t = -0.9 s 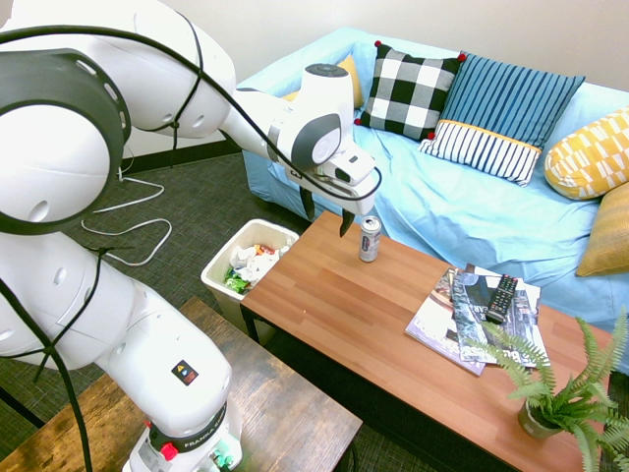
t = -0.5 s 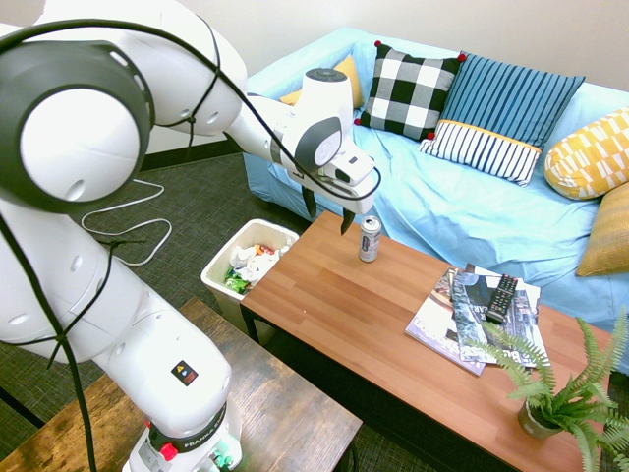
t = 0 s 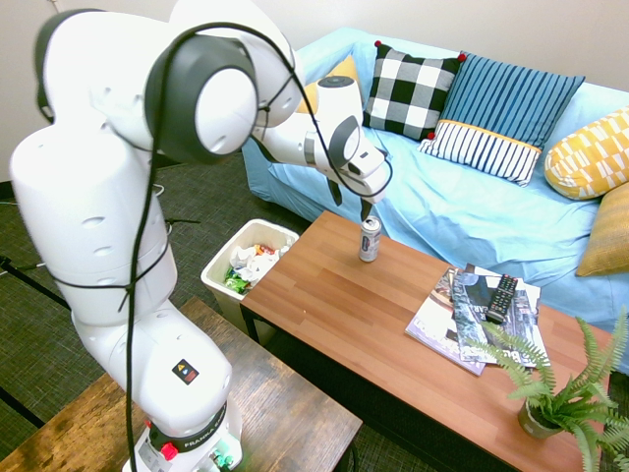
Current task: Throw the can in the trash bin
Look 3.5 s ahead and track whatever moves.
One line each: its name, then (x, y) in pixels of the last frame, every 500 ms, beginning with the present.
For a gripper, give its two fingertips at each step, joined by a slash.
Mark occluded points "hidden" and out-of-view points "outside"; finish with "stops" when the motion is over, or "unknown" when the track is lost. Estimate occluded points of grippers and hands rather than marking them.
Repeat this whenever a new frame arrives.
silver drink can: (370, 239) (370, 239) (370, 239) (370, 239) (370, 239) (332, 228) (295, 217) (270, 209)
gripper: (366, 216)/(343, 202) (375, 223)/(356, 209) (379, 232)/(360, 219) (379, 239)/(362, 225) (379, 239)/(363, 226) (374, 230)/(365, 224) (304, 188)/(295, 184) (272, 210)/(262, 208)

